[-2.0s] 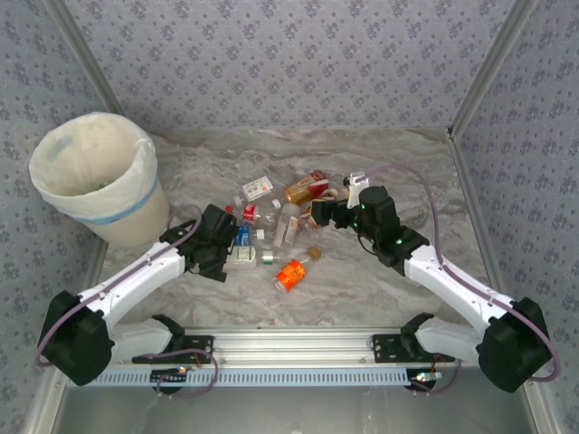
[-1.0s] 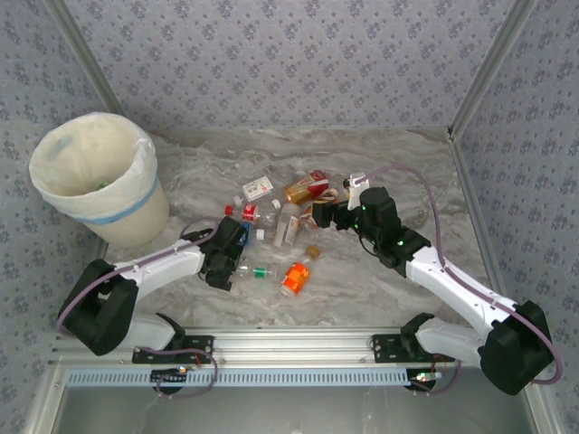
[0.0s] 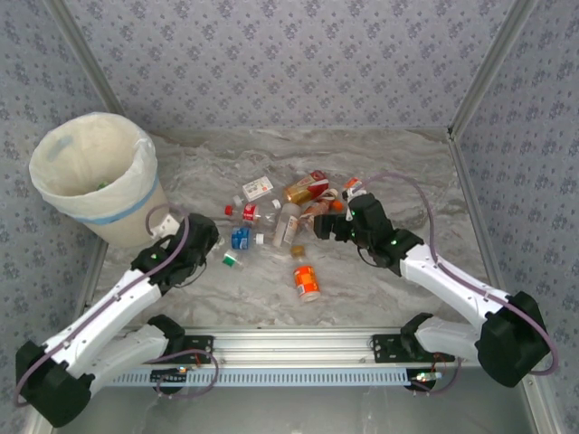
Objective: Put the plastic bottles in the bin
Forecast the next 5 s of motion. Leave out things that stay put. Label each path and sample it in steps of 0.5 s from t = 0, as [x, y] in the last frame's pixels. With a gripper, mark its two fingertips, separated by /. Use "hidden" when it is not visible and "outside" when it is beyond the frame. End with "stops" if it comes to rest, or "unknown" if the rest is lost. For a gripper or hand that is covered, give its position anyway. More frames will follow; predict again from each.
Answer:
clear bottle with green band: [212, 249] [189, 178] [170, 131] hidden hidden hidden hidden hidden hidden hidden hidden
orange-label bottle with gold cap: [304, 275] [304, 275] [303, 275] [304, 275] [305, 274] [308, 274] [311, 261] [300, 226] [278, 211] [274, 210] [268, 209]
robot's left gripper: [196, 244]/[206, 230] [182, 171]/[200, 163] [103, 116]/[125, 105] [34, 139]/[52, 126] [40, 156]/[74, 130] [113, 142]/[145, 121] [185, 150]/[211, 134] [242, 178]/[259, 163] [271, 196]/[286, 186] [270, 192]/[278, 188] [265, 189]/[274, 185]
robot's right gripper: [319, 220]/[349, 218] [302, 274]/[331, 263] [296, 290]/[324, 276] [294, 292]/[320, 276] [297, 290]/[318, 277] [303, 285]/[320, 275] [307, 271]/[324, 264] [296, 236]/[311, 231] [274, 222]/[288, 216] [270, 223]/[284, 217] [265, 223]/[287, 211]

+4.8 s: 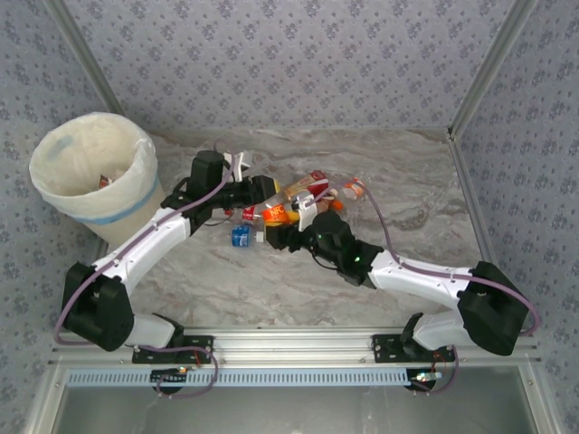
orange-label bottle with gold cap: [273, 210] [260, 208] [230, 170] [164, 129] [107, 133] hidden hidden hidden hidden hidden hidden
robot's left gripper: [269, 191]/[278, 188] [254, 186]/[264, 183] [218, 148]/[232, 145] [154, 101]/[172, 98] [59, 111]/[78, 101] [83, 141]/[107, 122] [102, 139]/[127, 114] [118, 135]/[138, 110] [132, 160]/[148, 136] [139, 183]/[157, 160] [142, 188]/[160, 166]
robot's right gripper: [266, 224]/[285, 215] [275, 215]/[304, 202] [293, 203]/[325, 198] [294, 204]/[327, 200] [296, 206]/[328, 201] [296, 207]/[329, 203] [302, 207]/[335, 204] [318, 199]/[350, 204] [354, 189]/[383, 203] [358, 169]/[380, 184] [353, 178]/[370, 189]

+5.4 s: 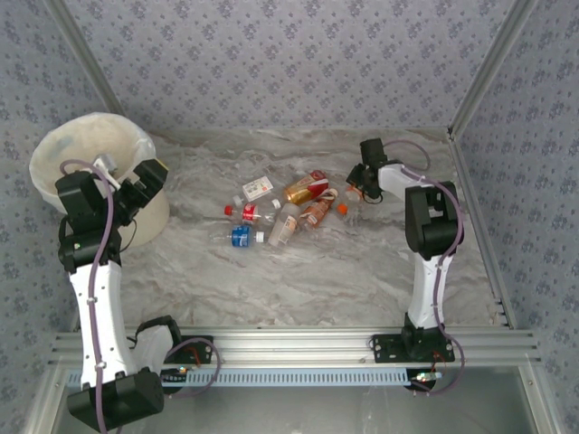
clear bottle with orange cap: [356, 192] [360, 188] [324, 180] [293, 175] [285, 178] [283, 177] [271, 171] [214, 142] [158, 113] [98, 127] [49, 146]
robot's left gripper: [144, 188]/[162, 166] [161, 189]/[174, 169] [214, 184]/[229, 176] [254, 182]/[274, 187] [275, 180]/[299, 195] [281, 181]/[296, 190] [274, 182]/[289, 189] [235, 168]/[253, 173] [158, 126]/[183, 124] [81, 128]/[105, 116] [57, 166]/[77, 150]
robot's right gripper: [355, 180]/[368, 189] [357, 171]/[372, 178] [316, 167]/[331, 170] [280, 148]/[295, 149] [271, 155]/[287, 157] [271, 156]/[286, 159] [276, 150]/[299, 156] [325, 146]/[355, 159] [336, 157]/[366, 170] [332, 161]/[361, 174] [328, 163]/[358, 175]

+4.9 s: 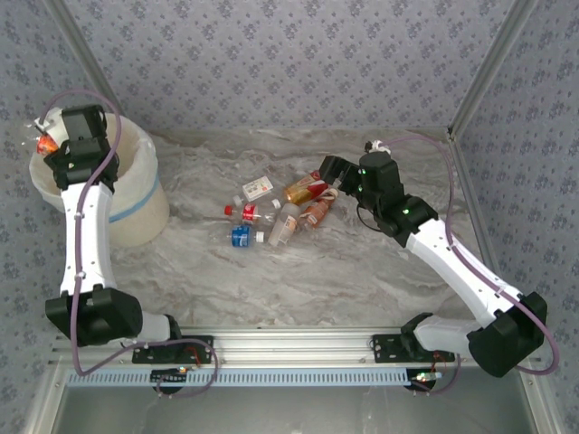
clear bottle with orange cap: [49, 146] hidden hidden [76, 187] stops
brown coffee bottle: [318, 210] [318, 210] [318, 210] [318, 210] [318, 210] hidden hidden [314, 186] [284, 191] [275, 192] [265, 194]
robot's left gripper: [58, 160]/[78, 145] [56, 175]/[88, 149] [97, 152]/[130, 129] [146, 160]/[175, 140] [151, 170]/[180, 151] [153, 172]/[181, 153] [166, 172]/[192, 153] [212, 163]/[231, 150] [255, 173]/[273, 160] [256, 170]/[271, 161] [258, 166]/[265, 162]
robot's right gripper: [328, 163]/[358, 175] [328, 163]/[358, 176] [328, 165]/[358, 177] [324, 185]/[350, 200] [310, 213]/[331, 224] [308, 217]/[326, 225] [315, 220]/[331, 224] [305, 210]/[322, 209] [276, 212]/[291, 206] [257, 210]/[271, 203] [254, 213]/[268, 205]

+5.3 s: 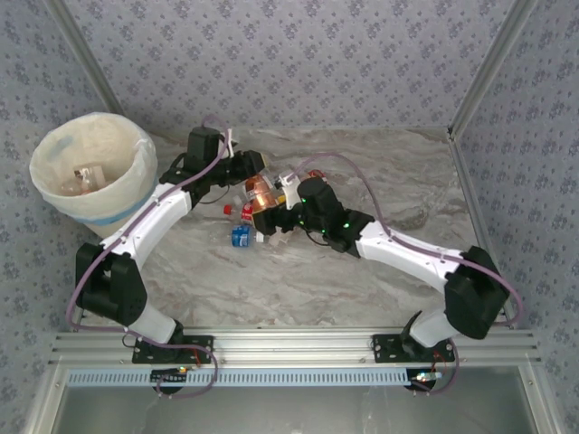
brown coffee bottle: [260, 194] [233, 183] [207, 171] [161, 157] [116, 144] [124, 153] [133, 162] [141, 171] hidden hidden hidden
cream bin with white liner: [101, 179] [101, 179] [101, 179] [101, 179] [101, 179] [106, 180] [111, 180] [116, 181] stops
robot's left gripper: [256, 167]/[264, 163] [246, 161]/[254, 158] [196, 138]/[206, 135] [119, 101]/[133, 96] [80, 114]/[92, 106] [98, 126]/[108, 119] [112, 142]/[134, 122] [113, 140]/[138, 117] [128, 153]/[148, 131] [129, 168]/[151, 146] [129, 174]/[152, 153]
robot's right gripper: [255, 214]/[278, 201] [312, 190]/[345, 192] [321, 186]/[354, 193] [320, 182]/[352, 190] [321, 182]/[353, 189] [321, 182]/[353, 190] [321, 184]/[353, 192] [327, 189]/[358, 198] [320, 179]/[351, 179] [312, 193]/[324, 170] [312, 197]/[313, 172]

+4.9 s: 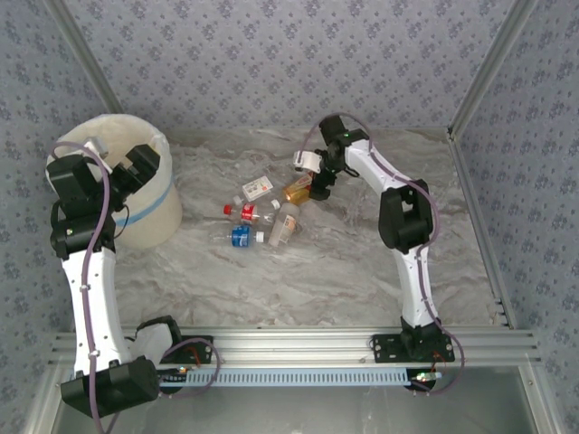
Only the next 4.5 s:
gold and red bottle: [301, 189] [299, 193] [297, 193] [306, 198] [318, 199] [304, 196] [284, 192] [273, 191] [265, 189] [257, 188]
robot's left gripper: [129, 173]/[152, 152] [128, 176]/[152, 155] [128, 174]/[152, 154] [132, 173]/[154, 153] [152, 173]/[172, 155] [220, 180]/[240, 168] [248, 169]/[270, 162] [256, 161]/[265, 159] [258, 159]/[262, 159] [240, 155]/[246, 154]
robot's right gripper: [311, 194]/[315, 169] [316, 207]/[313, 183] [313, 203]/[313, 186] [323, 211]/[325, 194] [328, 222]/[339, 206] [304, 220]/[318, 210] [279, 215]/[293, 207] [269, 218]/[282, 209] [265, 218]/[287, 202] [317, 186]/[344, 185]

